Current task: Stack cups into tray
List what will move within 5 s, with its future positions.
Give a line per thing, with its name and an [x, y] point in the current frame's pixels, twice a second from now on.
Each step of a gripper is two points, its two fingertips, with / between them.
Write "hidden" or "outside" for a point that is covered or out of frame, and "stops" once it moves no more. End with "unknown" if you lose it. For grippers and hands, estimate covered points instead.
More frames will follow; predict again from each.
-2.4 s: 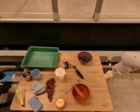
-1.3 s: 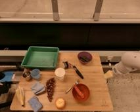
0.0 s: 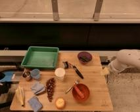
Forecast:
robot's right gripper: [102, 75]/[115, 72] [87, 69]/[99, 64] [71, 69]/[82, 62] [67, 71]/[78, 63] [68, 71]/[79, 63] [58, 70]/[68, 60] [41, 74]/[50, 61] [41, 74]/[49, 61] [35, 76]/[43, 63] [30, 78]/[38, 66] [30, 79]/[37, 67]

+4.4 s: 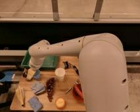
small metal cup: [27, 76] [27, 76] [27, 76] [27, 76] [27, 76] [27, 76] [27, 76] [27, 76] [27, 76] [25, 76] [23, 77]
robot's right gripper: [30, 79]/[38, 66] [30, 79]/[38, 66] [27, 81]/[34, 69] [19, 83]/[25, 70] [15, 86]/[20, 73] [17, 88]/[22, 76] [18, 89]/[24, 77] [18, 88]/[24, 76] [19, 87]/[25, 75] [19, 89]/[24, 78] [20, 86]/[21, 82]

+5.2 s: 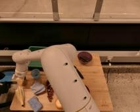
small metal cup: [22, 77] [22, 77] [26, 73] [32, 73] [34, 72] [35, 72] [35, 72] [35, 73] stops
robot's right gripper: [20, 84]/[21, 83] [20, 80]/[20, 79] [24, 75]/[25, 74] [31, 73]/[31, 73] [34, 73]/[35, 72] [33, 75]/[35, 71] [30, 78]/[36, 68] [29, 78]/[35, 69] [29, 80]/[35, 70] [27, 82]/[34, 72] [28, 84]/[34, 75]

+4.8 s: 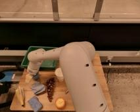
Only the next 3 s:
small metal cup: [35, 74] [35, 74] [34, 75] [32, 72] [37, 67] [46, 65] [55, 64]
blue plastic cup: [35, 75] [35, 76] [33, 76] [32, 74] [37, 69] [45, 67] [54, 66]
robot's right gripper: [27, 83]/[34, 74] [30, 83]/[33, 77] [31, 80]/[32, 79] [30, 77]/[30, 76] [35, 72]/[35, 71] [46, 70]/[47, 69] [53, 67]/[53, 67]

